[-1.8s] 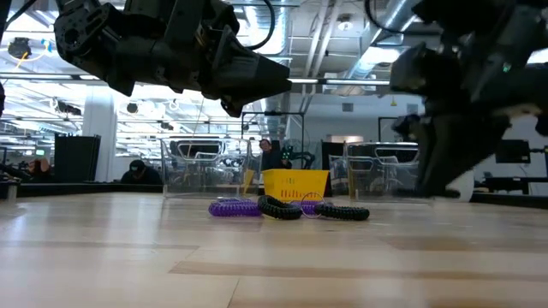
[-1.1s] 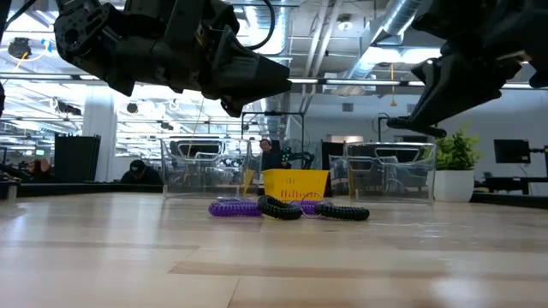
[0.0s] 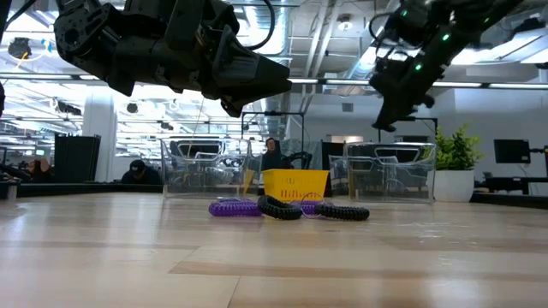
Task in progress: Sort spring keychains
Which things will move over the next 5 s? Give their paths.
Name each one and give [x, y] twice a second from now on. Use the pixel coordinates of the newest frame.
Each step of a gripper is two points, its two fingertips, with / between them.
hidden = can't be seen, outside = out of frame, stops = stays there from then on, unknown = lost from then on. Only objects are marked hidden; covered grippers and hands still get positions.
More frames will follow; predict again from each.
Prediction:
black spring keychain: [384, 127] [378, 160] [376, 180] [375, 193] stops
black spring keychain: [342, 212] [342, 212] [342, 212] [342, 212] [342, 212] [342, 212] [342, 212] [350, 212] [371, 213] [392, 214] [374, 113]
robot's right gripper: [377, 129]/[377, 129] [374, 168]/[375, 169] [369, 169]/[375, 170] [358, 124]/[362, 126] [349, 70]/[350, 75] [351, 118]/[346, 121] [362, 184]/[352, 182] [365, 202]/[354, 200] [369, 239]/[356, 234] [416, 227]/[414, 226] [376, 117]/[375, 116]

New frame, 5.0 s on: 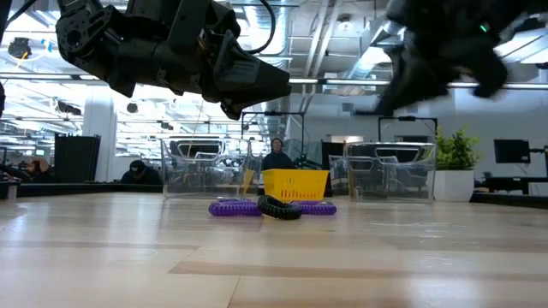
black spring keychain: [374, 113] [373, 97] [376, 151] [371, 190] stops
black spring keychain: [279, 208] [279, 208] [279, 208] [279, 208] [279, 208] [275, 208] [269, 208] [272, 208] [316, 146] [363, 105] [376, 131]
purple spring keychain: [235, 209] [235, 209] [235, 209] [235, 209] [235, 209] [231, 209] [223, 209] stops
robot's left gripper: [291, 88]/[289, 79] [291, 89]/[289, 79] [291, 89]/[289, 79] [290, 90]/[288, 81] [290, 90]/[288, 81] [290, 94]/[288, 85] [290, 94]/[288, 85] [290, 94]/[288, 85] [289, 98]/[288, 90] [280, 132]/[280, 126] [279, 134]/[280, 128]
robot's right gripper: [376, 117]/[375, 116] [368, 98]/[370, 98] [369, 152]/[373, 151] [341, 132]/[343, 131] [346, 101]/[339, 104] [308, 161]/[300, 158] [286, 220]/[277, 214] [293, 243]/[291, 242] [321, 152]/[320, 151] [365, 85]/[365, 85] [382, 124]/[382, 123]

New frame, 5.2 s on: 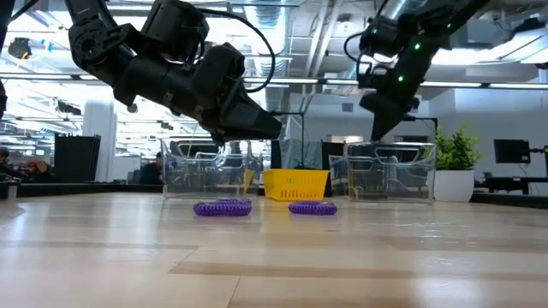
black spring keychain: [374, 151] [373, 168] [371, 185] stops
purple spring keychain: [313, 208] [313, 208] [313, 208] [313, 208] [313, 208] [313, 192] [314, 172] [315, 152] [252, 93] [216, 123] [204, 177]
robot's left gripper: [278, 135]/[280, 129] [279, 132]/[282, 127] [298, 121]/[299, 115] [315, 180]/[318, 179] [308, 200]/[311, 199] [297, 211]/[301, 210] [296, 207]/[296, 206] [314, 141]/[313, 141] [244, 68]/[245, 68] [204, 124]/[206, 124] [206, 134]/[213, 132]
robot's right gripper: [374, 140]/[376, 139] [360, 133]/[365, 131] [366, 57]/[366, 60] [391, 24]/[387, 29] [401, 31]/[396, 35] [394, 44]/[389, 47] [394, 43]/[388, 46] [393, 43]/[388, 46] [401, 106]/[396, 107] [400, 111]/[395, 111] [400, 110]/[395, 111]

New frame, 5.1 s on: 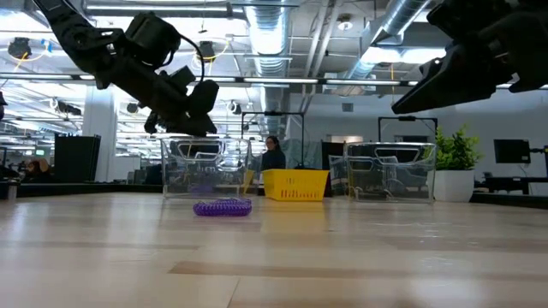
purple spring keychain: [222, 209] [222, 209] [222, 209] [222, 209] [218, 209] [213, 210] [204, 210] [200, 210] [200, 210] [206, 211] [200, 211]
robot's left gripper: [207, 134]/[215, 132] [234, 105]/[236, 99] [249, 165]/[249, 166] [245, 188]/[244, 192] [229, 207]/[227, 211] [216, 221]/[212, 224] [215, 222]/[215, 222] [221, 150]/[221, 150] [211, 177]/[209, 176] [213, 220]/[207, 223] [210, 217]/[209, 217]

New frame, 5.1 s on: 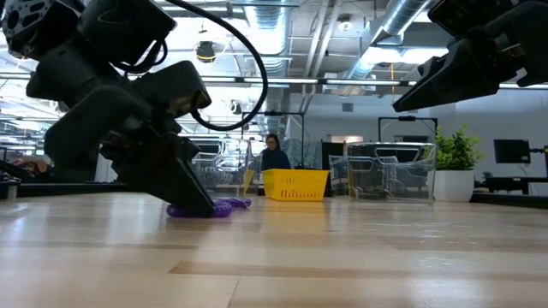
purple spring keychain: [199, 210] [215, 174] [232, 137] [243, 114] [236, 142] [229, 171] [223, 193] stops
purple spring keychain: [232, 204] [232, 204] [232, 204] [232, 204] [232, 204] [232, 204] [232, 204] [232, 204] [232, 204] [235, 201] [240, 159]
robot's left gripper: [210, 213]/[209, 213] [222, 200]/[222, 200] [259, 148]/[259, 148] [244, 97]/[245, 97] [220, 111]/[221, 112] [221, 136]/[224, 136] [245, 122]/[247, 122] [234, 156]/[235, 158] [238, 185]/[239, 189] [237, 223]/[238, 225] [241, 178]/[241, 178]
robot's right gripper: [403, 107]/[396, 109] [399, 99]/[391, 99] [375, 83]/[369, 82] [349, 105]/[347, 104] [345, 113]/[344, 111] [346, 114]/[345, 112] [354, 115]/[351, 115] [370, 98]/[365, 100] [389, 103]/[385, 106] stops

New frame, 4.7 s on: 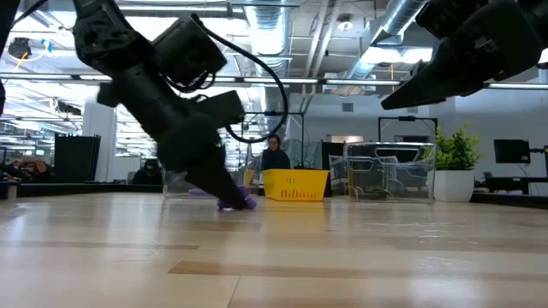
purple spring keychain: [237, 199] [242, 132] [232, 125] [222, 138] [219, 192] stops
robot's left gripper: [236, 213]/[236, 213] [252, 132]/[252, 132] [238, 84]/[238, 84] [229, 115]/[231, 115] [233, 111]/[236, 110] [211, 21]/[209, 12] [142, 18]/[131, 5] [140, 41]/[130, 30] [143, 49]/[134, 39] stops
robot's right gripper: [388, 103]/[384, 106] [378, 101]/[374, 102] [364, 111]/[361, 109] [364, 114]/[362, 113] [366, 113]/[363, 112] [370, 119]/[367, 119] outside/[412, 11] outside [507, 24]/[488, 37] [515, 23]/[493, 36] [514, 23]/[492, 36]

